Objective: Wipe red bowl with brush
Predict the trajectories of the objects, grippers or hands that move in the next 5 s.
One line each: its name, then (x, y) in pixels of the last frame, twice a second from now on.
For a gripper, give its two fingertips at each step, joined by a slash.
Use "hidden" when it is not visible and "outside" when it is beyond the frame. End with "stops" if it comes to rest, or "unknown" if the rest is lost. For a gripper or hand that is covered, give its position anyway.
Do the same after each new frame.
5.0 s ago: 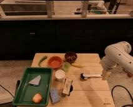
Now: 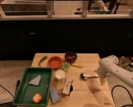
robot's right gripper: (102, 83)/(94, 71) (103, 83)/(95, 71) (103, 83)/(95, 71) (103, 83)/(96, 71) (100, 82)/(93, 70) (100, 81)/(94, 70) (98, 79)/(95, 73) (97, 76)/(97, 75) (98, 75)/(98, 75) (98, 74)/(98, 74) (99, 72)/(99, 72)

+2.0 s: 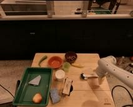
white dish brush with dark bristles: (89, 76) (89, 76) (89, 77) (89, 77) (90, 76) (90, 76) (90, 76) (88, 75) (87, 73) (86, 72) (85, 71)
robot's right gripper: (100, 82)/(93, 70) (100, 81)/(94, 70) (98, 79)/(95, 73) (97, 76)/(97, 75) (98, 75)/(98, 75) (98, 74)/(98, 74) (99, 72)/(99, 72) (100, 73)/(98, 69) (99, 71)/(98, 69) (99, 69)/(98, 67) (97, 68)/(97, 65)

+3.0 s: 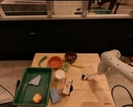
white dish brush with dark bristles: (90, 76) (88, 75) (87, 73) (86, 72) (85, 71) (83, 69) (82, 68) (81, 67) (79, 66) (78, 64) (77, 63)
robot's right gripper: (99, 72)/(99, 72) (100, 73)/(98, 69) (99, 71)/(98, 69) (99, 69)/(98, 67) (97, 68)/(97, 65) (95, 66)/(95, 64) (93, 65)/(92, 63) (91, 64)/(90, 62) (89, 63)/(88, 61) (88, 63)/(87, 61) (85, 61)/(84, 59)

